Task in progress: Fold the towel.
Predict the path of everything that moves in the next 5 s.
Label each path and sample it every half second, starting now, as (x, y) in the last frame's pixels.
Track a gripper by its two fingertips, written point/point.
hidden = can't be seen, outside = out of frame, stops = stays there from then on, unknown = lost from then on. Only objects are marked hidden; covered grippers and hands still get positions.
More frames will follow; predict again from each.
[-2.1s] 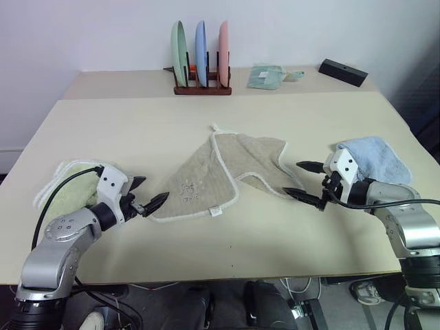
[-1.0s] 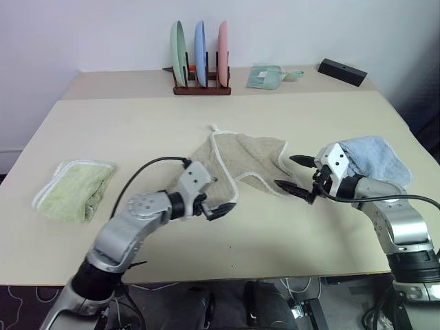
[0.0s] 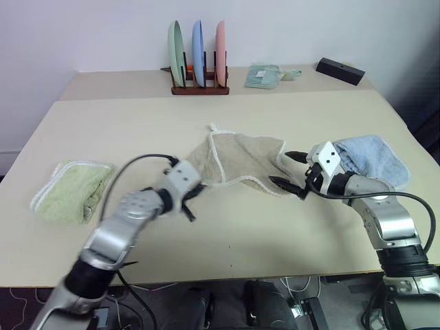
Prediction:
beige towel with white trim: (221, 170) (219, 175) (219, 176) (222, 181) (224, 186) (229, 185) (231, 185) (232, 185) (230, 184) stops
left gripper: (203, 184)/(206, 186) (158, 210)/(161, 213) (161, 210)/(165, 213) (161, 209)/(165, 211) (166, 207)/(169, 210) (169, 208)/(172, 211) (171, 208)/(175, 211) (173, 208)/(176, 211) (173, 205)/(176, 208) (173, 205)/(176, 208) (168, 193)/(171, 195)
right gripper: (284, 153)/(268, 177) (291, 136)/(271, 151) (278, 143)/(260, 150) (283, 170)/(279, 172) (298, 180)/(291, 187) (301, 154)/(294, 161) (292, 148)/(285, 154) (296, 159)/(287, 167) (285, 163)/(282, 172) (278, 167)/(271, 185) (292, 143)/(280, 161)

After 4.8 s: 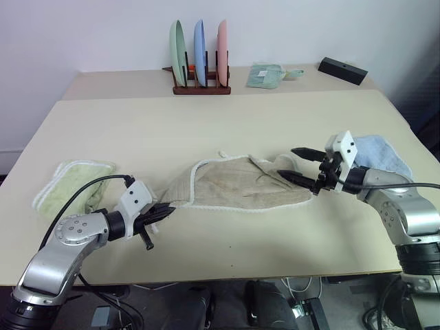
beige towel with white trim: (230, 184) (227, 179) (225, 173) (213, 95) (219, 157) (221, 182) (224, 185) (224, 186) (224, 186) (224, 185) (228, 183)
left gripper: (173, 205)/(176, 208) (161, 174)/(164, 177) (150, 144)/(152, 146) (109, 68)/(112, 71) (129, 166)/(132, 169) (126, 180)/(128, 183) (134, 186)/(136, 188) (149, 183)/(157, 190) (170, 171)/(188, 186) (189, 173)/(208, 192) (199, 177)/(217, 198)
right gripper: (290, 150)/(276, 171) (295, 133)/(286, 147) (299, 116)/(295, 122) (320, 56)/(316, 60) (312, 148)/(307, 153) (313, 158)/(309, 163) (306, 157)/(302, 162) (308, 168)/(301, 173) (319, 184)/(305, 190) (308, 179)/(300, 182) (305, 172)/(302, 174)

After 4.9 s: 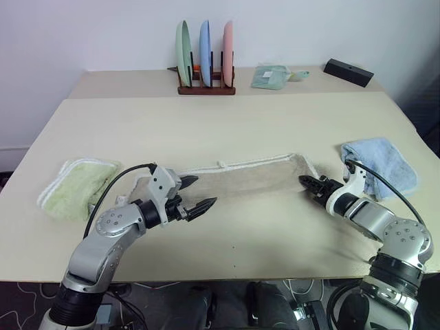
beige towel with white trim: (224, 184) (245, 180) (243, 183) (236, 186) (236, 186) (236, 187) (236, 187) (233, 185) (214, 178) (214, 179) (222, 184)
left gripper: (199, 177)/(217, 198) (198, 178)/(216, 198) (196, 179)/(215, 198) (191, 182)/(210, 200) (189, 196)/(208, 212) (186, 214)/(207, 224) (191, 199)/(200, 202) (181, 190)/(185, 191) (163, 163)/(166, 165) (210, 170)/(212, 172) (240, 179)/(251, 190)
right gripper: (302, 175)/(298, 177) (319, 159)/(316, 161) (297, 180)/(294, 183) (284, 184)/(278, 200) (277, 168)/(273, 176) (272, 174)/(268, 179) (270, 155)/(261, 168) (268, 151)/(258, 168) (270, 156)/(260, 173) (275, 157)/(265, 172) (281, 156)/(270, 171)

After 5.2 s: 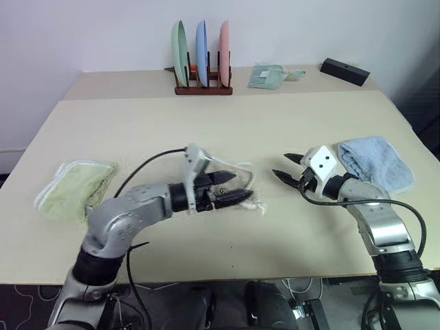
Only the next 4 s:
beige towel with white trim: (223, 184) (223, 185) (224, 185) (224, 185) (221, 185) (230, 175) (269, 158) (319, 157) (369, 156)
left gripper: (236, 175)/(254, 192) (223, 173)/(235, 184) (210, 170)/(216, 175) (189, 170)/(191, 172) (183, 191)/(186, 194) (186, 193)/(188, 196) (191, 191)/(194, 194) (199, 187)/(202, 190) (207, 183)/(209, 186)
right gripper: (283, 155)/(272, 170) (271, 163)/(262, 175) (259, 172)/(252, 180) (266, 168)/(253, 178) (250, 182)/(239, 186) (246, 174)/(243, 176) (267, 153)/(264, 155) outside outside

